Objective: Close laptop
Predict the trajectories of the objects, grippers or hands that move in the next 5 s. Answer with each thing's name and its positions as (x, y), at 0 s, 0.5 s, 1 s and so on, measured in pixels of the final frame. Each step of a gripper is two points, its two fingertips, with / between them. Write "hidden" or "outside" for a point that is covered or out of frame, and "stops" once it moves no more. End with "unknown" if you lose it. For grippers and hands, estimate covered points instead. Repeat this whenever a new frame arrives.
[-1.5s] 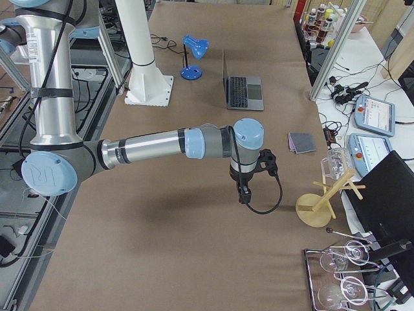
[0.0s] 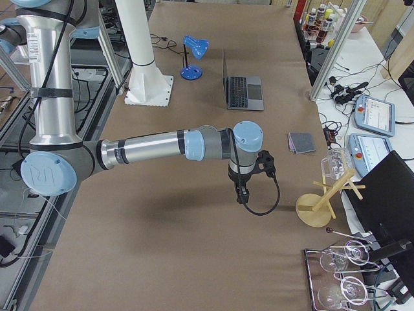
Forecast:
right gripper: (243, 203)/(243, 201) (238, 180)/(238, 177) (234, 156)/(234, 154) (228, 130)/(228, 128) (218, 102)/(218, 100) (219, 94)/(219, 92) (220, 86)/(220, 84) (225, 83)/(225, 81) (234, 83)/(234, 81) (245, 86)/(245, 84) (257, 91)/(257, 89)
left gripper: outside outside outside (225, 14)/(225, 13) (215, 35)/(215, 33) (216, 42)/(216, 40) (216, 50)/(216, 48) (220, 53)/(220, 51) (226, 54)/(226, 52) (237, 57)/(237, 55) (250, 62)/(250, 60)

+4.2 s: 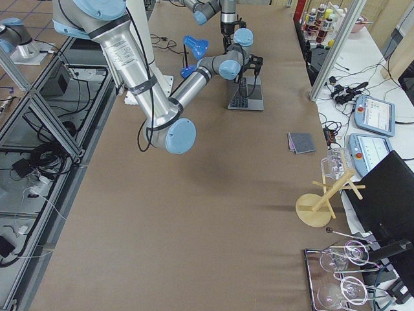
right gripper: (237, 83)/(237, 81) (249, 88)/(249, 86) (258, 94)/(258, 92) (260, 101)/(260, 99) (259, 105)/(259, 103) (255, 133)/(255, 131) (251, 162)/(251, 160) (241, 200)/(241, 198) (238, 211)/(238, 208) stops
left gripper: (228, 54)/(228, 52) (241, 58)/(241, 57) (252, 65)/(252, 63) (256, 72)/(256, 70) (255, 70)/(255, 68) (248, 42)/(248, 41) (241, 15)/(241, 14) outside outside outside outside

